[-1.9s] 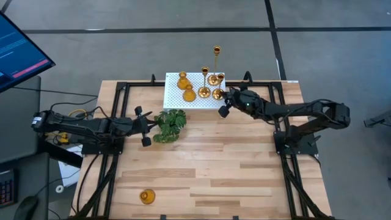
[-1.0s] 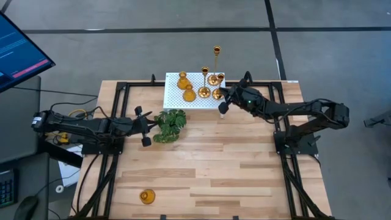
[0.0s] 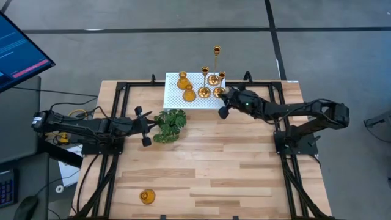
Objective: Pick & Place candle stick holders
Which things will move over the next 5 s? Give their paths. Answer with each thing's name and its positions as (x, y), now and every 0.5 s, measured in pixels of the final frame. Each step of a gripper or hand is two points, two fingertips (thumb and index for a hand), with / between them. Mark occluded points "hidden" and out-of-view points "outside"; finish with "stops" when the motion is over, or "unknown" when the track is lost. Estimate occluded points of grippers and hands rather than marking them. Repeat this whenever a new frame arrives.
robot's left gripper: (160, 122)/(160, 122) (160, 122)/(160, 122) (160, 122)/(160, 122) (160, 122)/(160, 122) (160, 122)/(160, 122) (160, 124)/(160, 124) (160, 144)/(160, 144) (158, 150)/(158, 150) (154, 164)/(154, 164) (148, 180)/(148, 180) (141, 192)/(141, 192)
robot's right gripper: (218, 94)/(218, 94) (223, 85)/(223, 85) (221, 86)/(221, 86) (220, 88)/(220, 88) (218, 100)/(218, 100) (213, 112)/(213, 112) (212, 118)/(212, 118) (212, 118)/(212, 118) (211, 124)/(211, 124) stops

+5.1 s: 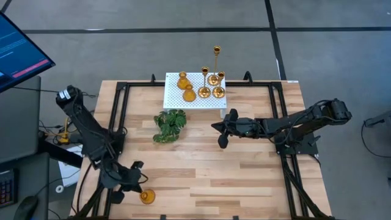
amber glass candle holder: (147, 196) (147, 196) (146, 196) (149, 191) (157, 180) (167, 143) (173, 109) (176, 96) stops
robot's left gripper: (140, 193)/(140, 193) (144, 191)/(141, 196) (146, 191)/(143, 198) (146, 193)/(145, 194) (153, 182)/(153, 183) (163, 145)/(163, 146) (168, 102)/(169, 103) (175, 92)/(175, 92) stops
robot's right gripper: (211, 125)/(211, 125) (211, 126)/(211, 126) (211, 126)/(211, 126) (212, 126)/(212, 126) (213, 127)/(213, 127) (216, 129)/(216, 129) (215, 129)/(215, 129) (215, 136)/(215, 136) stops

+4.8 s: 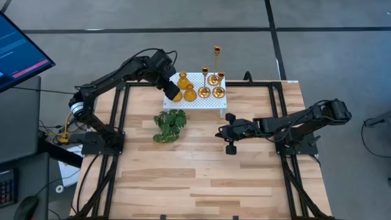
robot's left gripper: (174, 90)/(174, 90) (172, 87)/(174, 89) (170, 82)/(172, 84) (168, 85)/(168, 85) (171, 110)/(171, 110) (167, 120)/(167, 120) (169, 121)/(169, 121) (171, 124)/(171, 124) stops
robot's right gripper: (215, 136)/(215, 136) (216, 136)/(216, 136) (216, 136)/(216, 136) (215, 136)/(215, 136) (214, 134)/(214, 134) (231, 123)/(231, 123) (252, 115)/(252, 115) (262, 113)/(262, 113) (261, 116)/(261, 116) (252, 121)/(252, 121) (245, 131)/(245, 131)

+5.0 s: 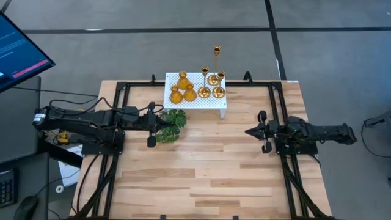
robot's left gripper: (171, 124)/(171, 124) (171, 124)/(171, 125) (171, 124)/(171, 125) (171, 124)/(171, 124) (170, 123)/(170, 124) (160, 123)/(160, 124) (152, 121)/(152, 122) (146, 122)/(146, 123) (138, 123)/(138, 123) (143, 128)/(143, 128) (151, 131)/(151, 131)

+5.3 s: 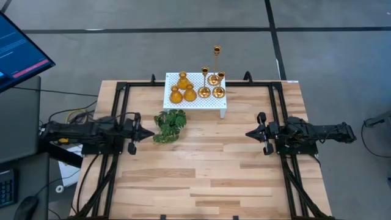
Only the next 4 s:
human hand: outside outside outside outside outside outside (1, 219)/(13, 208) (5, 218)/(19, 206) (10, 218)/(25, 204)
robot's left gripper: (155, 134)/(155, 134) (157, 137)/(156, 137) (158, 138)/(158, 139) stops

